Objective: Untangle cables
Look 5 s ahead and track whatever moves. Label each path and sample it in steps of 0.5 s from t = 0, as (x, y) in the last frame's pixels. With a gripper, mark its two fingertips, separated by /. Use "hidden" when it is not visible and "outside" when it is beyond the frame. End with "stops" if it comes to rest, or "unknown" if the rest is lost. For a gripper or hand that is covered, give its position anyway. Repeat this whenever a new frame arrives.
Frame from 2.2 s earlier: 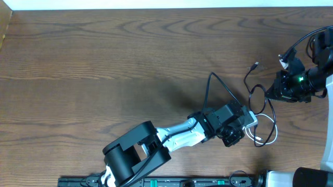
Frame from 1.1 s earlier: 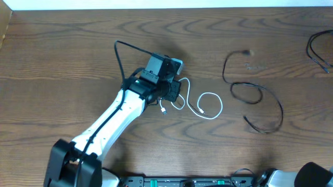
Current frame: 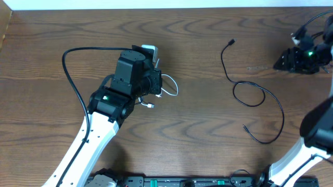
white cable: (160, 89) (160, 89) (160, 89) (160, 89) (160, 89) (160, 89) (161, 87) (165, 76) (179, 47) (179, 51) (181, 51)
black cable: (253, 95) (253, 95) (250, 96) (244, 97) (289, 53) (327, 111) (325, 104) (317, 115) stops
robot's left gripper: (157, 71)/(158, 71) (157, 74)/(158, 74) (157, 74)/(158, 74) (157, 74)/(158, 74) (157, 74)/(158, 74) (157, 74)/(158, 74) (157, 74)/(158, 74) (165, 54)/(166, 54) (178, 6)/(179, 6) (184, 12)/(185, 12) (186, 11)/(186, 11)
robot's right gripper: (274, 67)/(288, 69) (260, 83)/(269, 85) (252, 87)/(257, 88) (248, 90)/(248, 90) (314, 35)/(314, 35) outside outside outside (279, 19)/(291, 21) (208, 34)/(216, 19) (172, 31)/(176, 23)

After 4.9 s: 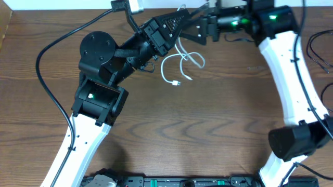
white cable: (182, 51) (188, 47) (239, 36) (300, 27) (289, 44) stops
robot's left gripper: (186, 12)/(186, 12) (185, 11)/(187, 11) (171, 36)/(189, 25) (171, 42)/(190, 31) (171, 46)/(190, 39) (147, 57)/(174, 60) (141, 69)/(168, 73) stops
robot's right gripper: (176, 33)/(182, 23) (180, 18)/(180, 18) outside outside (301, 14)/(322, 29) (284, 26)/(309, 39) (266, 76)/(301, 73) (267, 87)/(303, 84) (263, 73)/(298, 69) (253, 91)/(285, 85) (249, 101)/(278, 99)

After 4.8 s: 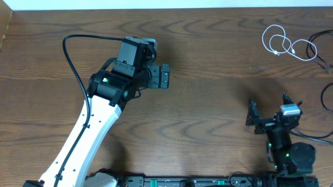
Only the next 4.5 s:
robot's left gripper: (141, 69)/(168, 73) (141, 69)/(168, 73) (141, 69)/(168, 73) (138, 71)/(165, 75) (122, 54)/(150, 56) (103, 69)/(132, 74) (104, 95)/(132, 99) (104, 104)/(131, 108) stops
robot's right gripper: (250, 99)/(281, 95) (246, 105)/(274, 103) stops

